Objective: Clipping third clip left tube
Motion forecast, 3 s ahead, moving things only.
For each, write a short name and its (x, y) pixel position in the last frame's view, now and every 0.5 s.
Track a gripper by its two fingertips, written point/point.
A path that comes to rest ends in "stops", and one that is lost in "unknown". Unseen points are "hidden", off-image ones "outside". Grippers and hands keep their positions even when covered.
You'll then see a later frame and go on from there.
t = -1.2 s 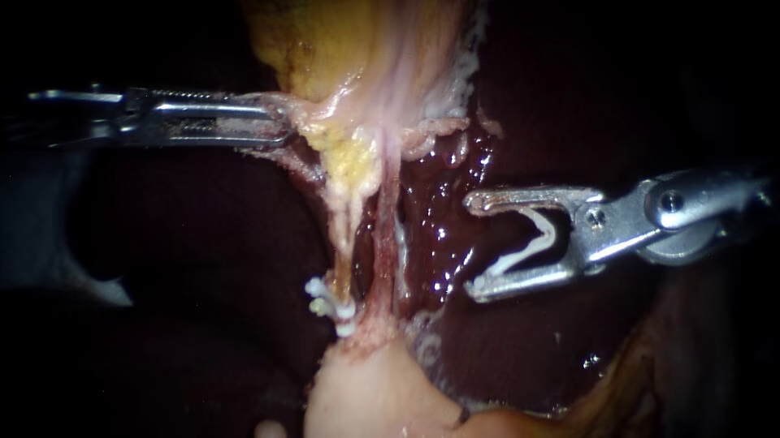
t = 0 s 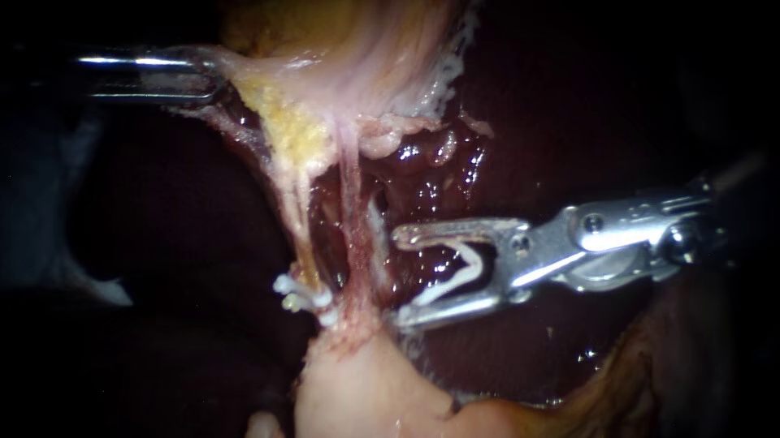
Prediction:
white surgical clip: (447, 274) (399, 258) (351, 242) (320, 235) (300, 234) (289, 234) (290, 235)
right gripper: (395, 236)/(392, 322) (353, 223)/(347, 302) (311, 210)/(302, 282) (279, 204)/(268, 272) (256, 204)/(242, 268) (243, 206)/(227, 267) (245, 208)/(228, 269)

